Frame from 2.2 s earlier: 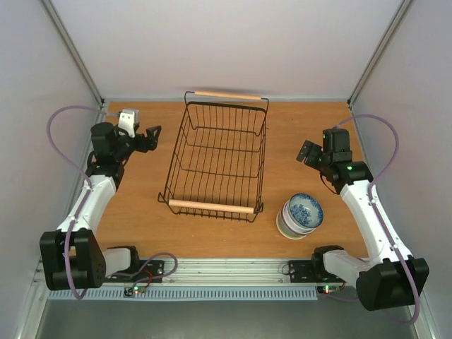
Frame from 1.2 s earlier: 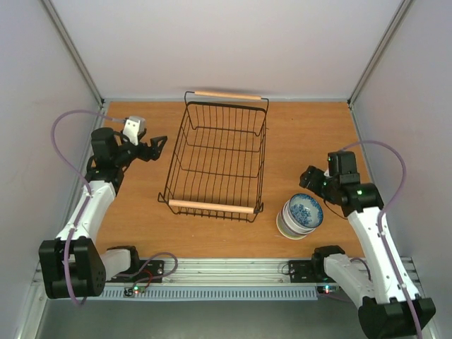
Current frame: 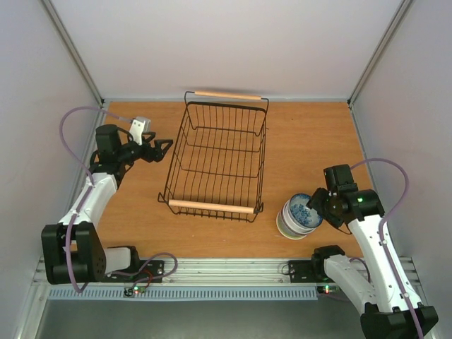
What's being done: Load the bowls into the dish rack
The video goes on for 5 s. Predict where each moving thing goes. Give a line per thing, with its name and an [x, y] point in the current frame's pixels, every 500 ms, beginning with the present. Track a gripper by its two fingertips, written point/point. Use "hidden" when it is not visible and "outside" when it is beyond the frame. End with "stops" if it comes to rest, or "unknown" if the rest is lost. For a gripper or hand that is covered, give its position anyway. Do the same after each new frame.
blue patterned bowl: [305, 211] [305, 211] [304, 211] [303, 208] [294, 183] [254, 136] [220, 134] [205, 142] [199, 150] [200, 159] [198, 157]
robot's left gripper: [156, 132]/[172, 141] [156, 131]/[172, 140] [156, 131]/[172, 140] [156, 132]/[172, 140] [157, 127]/[174, 135] [180, 127]/[193, 138] [191, 136]/[203, 148] [191, 141]/[201, 149] [193, 143]/[194, 143] [197, 150]/[198, 151] [200, 150]/[200, 151]
robot's right gripper: [309, 197]/[326, 202] [308, 201]/[324, 207] [308, 211]/[318, 215] [316, 210]/[316, 211] [320, 187]/[321, 187] [266, 128]/[267, 128] [228, 123]/[228, 123] [215, 130]/[215, 130] [209, 138]/[210, 138] [209, 150]/[231, 133] [193, 166]/[207, 149]

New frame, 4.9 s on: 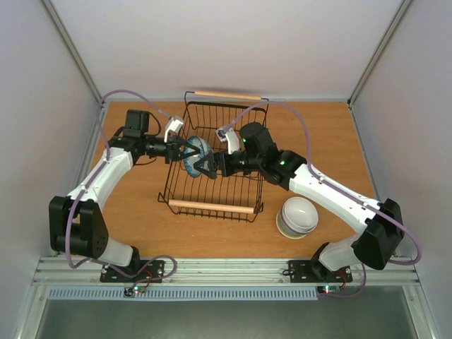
blue patterned bowl: [198, 157] [198, 158] [213, 143] hidden hidden [244, 144] [243, 146] [242, 148] stops
robot's left gripper: [199, 149]/[200, 150] [200, 153]/[200, 154] [192, 144]/[200, 152] [162, 128]/[182, 136] [161, 128]/[181, 136] [162, 128]/[181, 137] [162, 128]/[181, 137] [162, 128]/[181, 137] [163, 128]/[182, 138] stops
robot's right gripper: [194, 166]/[208, 149] [195, 164]/[204, 154] [199, 155]/[212, 144] [217, 134]/[231, 122] [235, 142]/[246, 129] [238, 151]/[247, 137] [238, 150]/[247, 136] [228, 155]/[241, 136] [223, 134]/[242, 115] [267, 163]/[293, 154] [281, 201]/[298, 200]

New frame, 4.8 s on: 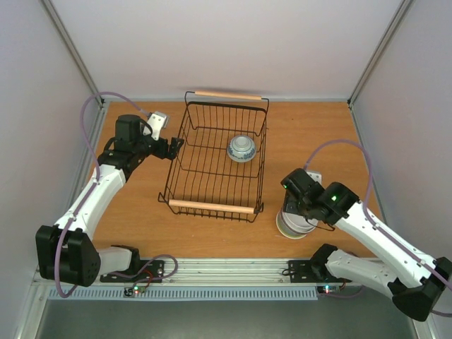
small white bowl: [300, 214] [300, 214] [300, 214] [300, 214] [301, 215] [302, 214] hidden hidden hidden [208, 169] [202, 170]
robot's left gripper: [161, 130]/[184, 141] [162, 130]/[184, 141] [161, 130]/[184, 141] [161, 130]/[184, 141] [161, 130]/[184, 141] [161, 130]/[184, 141] [163, 131]/[185, 142] [174, 127]/[193, 139] [183, 128]/[200, 141] [191, 129]/[201, 143] [192, 148]/[196, 161]
robot's right gripper: [282, 198]/[301, 196] [276, 205]/[293, 203] [273, 209]/[283, 207] [276, 209]/[278, 208] [277, 209]/[278, 209] [281, 206]/[281, 206] [276, 182]/[276, 182] [217, 156]/[217, 156] [192, 162]/[192, 162] [187, 177]/[187, 177] [187, 188]/[187, 188]

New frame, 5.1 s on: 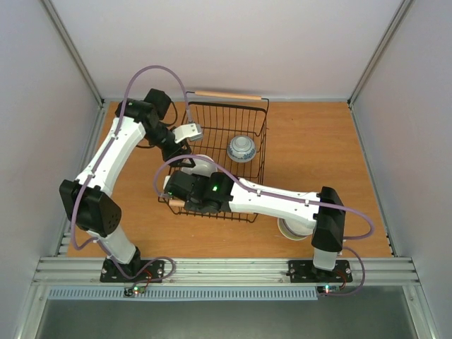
small white bowl: [201, 171] [199, 170] [198, 170] [196, 170] [198, 166] [201, 159] [198, 154] [197, 156] [196, 157] [199, 153] [211, 137]
robot's left gripper: [192, 152]/[195, 165] [192, 158]/[194, 172] [192, 160]/[194, 174] [196, 161]/[196, 162] [199, 155]/[200, 156] [197, 150]/[197, 150] [196, 144]/[196, 145] [195, 144]/[195, 145] [195, 145]/[195, 146] [193, 144]/[195, 147] [160, 119]/[180, 131]
robot's right gripper: [186, 186]/[186, 186] [186, 186]/[186, 186] [185, 183]/[185, 183] [180, 184]/[179, 181] [197, 167]/[209, 141] [212, 150]/[230, 131] [199, 156]/[210, 140] [198, 158]/[209, 144] [195, 161]/[203, 149] [194, 160]/[202, 148] [200, 145]/[211, 132]

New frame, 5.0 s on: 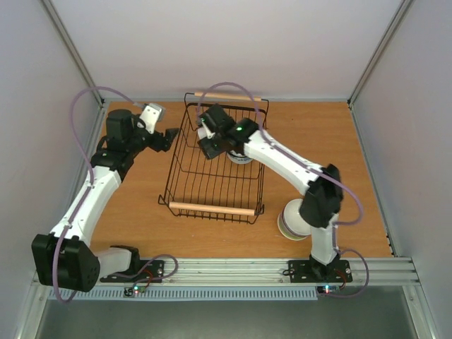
wide off-white bowl: [301, 218] [301, 218] [301, 218] [301, 218] [301, 218] [301, 218] [301, 218] [300, 218] [299, 216] [295, 198] [270, 170]
robot's left gripper: [158, 117]/[178, 129] [147, 116]/[170, 124] [148, 116]/[170, 124] [150, 116]/[171, 125] [158, 113]/[179, 124] [156, 112]/[176, 123] [157, 118]/[177, 128] [157, 119]/[177, 128] [158, 120]/[177, 129] [158, 120]/[178, 129] [164, 122]/[182, 132]
robot's right gripper: [200, 146]/[211, 133] [201, 143]/[207, 129] [209, 148]/[211, 134] [209, 154]/[213, 131] [208, 149]/[217, 125] [273, 157]/[295, 150] [307, 200]/[325, 200] [299, 217]/[313, 218] [305, 223]/[309, 223] [308, 208]/[309, 208] [287, 156]/[287, 156]

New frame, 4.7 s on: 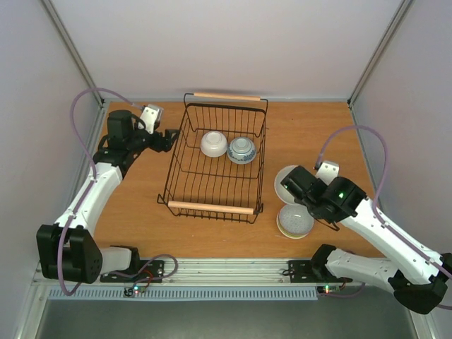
wide off-white bowl: [293, 184] [251, 158] [209, 131] [187, 140] [188, 146] [190, 151] [190, 152] hidden hidden hidden [237, 163]
robot's left gripper: [160, 122]/[179, 131] [167, 121]/[183, 132] [171, 127]/[186, 138] [177, 134]/[181, 137] [180, 137]/[181, 137] [185, 142]/[186, 142] [185, 141]/[185, 141] [186, 142]/[187, 142] [172, 131]/[187, 140] [153, 123]/[174, 129] [152, 122]/[173, 128]
robot's right gripper: [307, 185]/[307, 185] [255, 136]/[256, 136] [221, 119]/[221, 119] [197, 124]/[198, 124] [189, 137]/[203, 124] [198, 152]/[216, 134] [191, 161]/[204, 144] [192, 160]/[200, 147] [202, 156]/[215, 143] [207, 160]/[221, 144] [227, 172]/[236, 155]

